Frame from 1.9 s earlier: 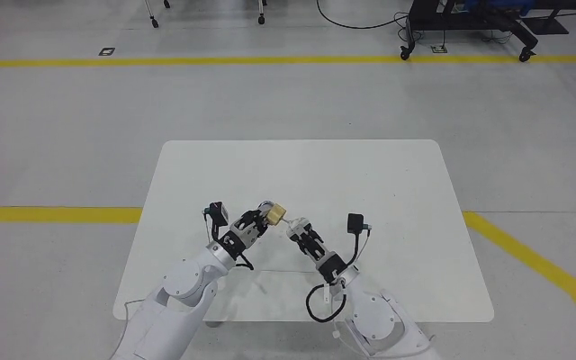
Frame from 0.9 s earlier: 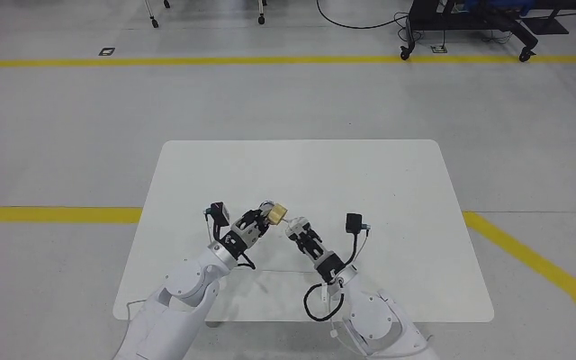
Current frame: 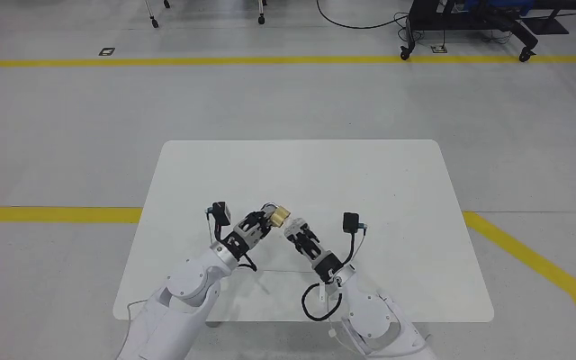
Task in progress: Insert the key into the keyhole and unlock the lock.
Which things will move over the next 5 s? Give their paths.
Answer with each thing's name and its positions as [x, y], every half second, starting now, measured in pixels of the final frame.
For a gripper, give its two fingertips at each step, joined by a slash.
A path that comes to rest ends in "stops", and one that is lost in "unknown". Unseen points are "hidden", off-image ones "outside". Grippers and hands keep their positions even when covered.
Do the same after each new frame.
brass padlock: [276, 214] [263, 206] [261, 205] [269, 211] [268, 211] [267, 210] [261, 206] [256, 204] [264, 209] [269, 212] [270, 217]
small silver key: [287, 223] [275, 214] [273, 214] [281, 221] [278, 220] [276, 219] [270, 216] [268, 215] [275, 220] [280, 224] [281, 228]
robot's left gripper: [277, 206]/[277, 205] [269, 202]/[269, 202] [257, 194]/[257, 193] [271, 203]/[270, 203] [283, 212]/[283, 212] [285, 214]/[284, 213] [260, 195]/[260, 195] [254, 193]/[254, 192] [267, 199]/[267, 199] [272, 202]/[271, 201] [271, 204]/[271, 204]
robot's right gripper: [285, 219]/[290, 223] [300, 221]/[305, 229] [295, 233]/[298, 232] [297, 255]/[296, 254] [279, 241]/[279, 241] [279, 227]/[279, 227] [301, 232]/[297, 229] [312, 230]/[305, 231] [290, 220]/[290, 223] [285, 224]/[284, 226] [279, 225]/[279, 225]

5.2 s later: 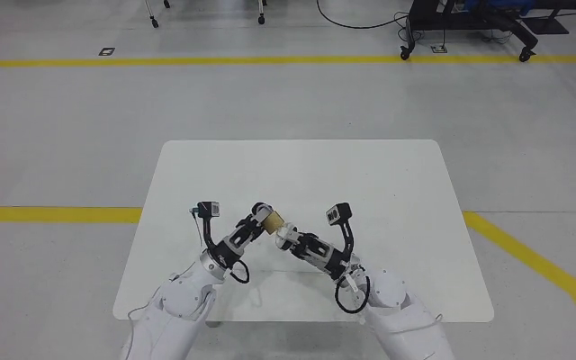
brass padlock: [270, 219] [264, 218] [261, 214] [260, 213] [258, 212] [260, 214] [262, 215] [264, 214] [266, 215] [267, 217] [269, 219]
small silver key: [282, 230] [275, 229] [272, 226] [271, 224] [270, 223] [271, 226] [274, 226] [277, 225] [280, 224] stops
robot's left gripper: [271, 206]/[271, 206] [263, 206]/[263, 206] [263, 205]/[263, 205] [260, 201]/[260, 201] [256, 199]/[256, 199] [260, 202]/[260, 202] [259, 200]/[259, 200] [266, 203]/[266, 203] [263, 203]/[263, 203] [268, 210]/[268, 210] [267, 211]/[267, 211]
robot's right gripper: [278, 230]/[278, 230] [285, 225]/[285, 226] [286, 224]/[286, 224] [295, 224]/[285, 232] [283, 222]/[276, 231] [277, 222]/[277, 222] [279, 222]/[277, 225] [276, 224]/[276, 224] [281, 218]/[281, 218] stops

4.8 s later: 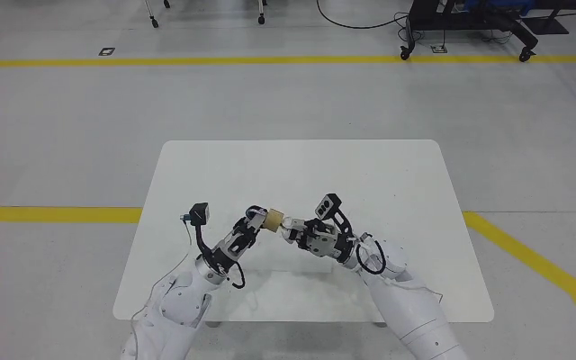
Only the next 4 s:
brass padlock: [268, 219] [269, 219] [259, 220] [267, 226] [275, 233] [280, 237] stops
small silver key: [284, 225] [284, 224] [270, 230] [274, 238] [278, 246] [281, 250] stops
robot's left gripper: [268, 211]/[268, 211] [267, 211]/[267, 211] [257, 204]/[257, 204] [284, 232]/[284, 232] [265, 229]/[288, 233] [207, 206]/[247, 219] [178, 199]/[226, 211] stops
robot's right gripper: [281, 222]/[281, 222] [282, 219]/[281, 221] [366, 206]/[313, 230] [375, 208]/[317, 230] [375, 208]/[317, 230] [375, 208]/[317, 230] [375, 208]/[317, 230] [392, 207]/[340, 216] [465, 182]/[448, 186]

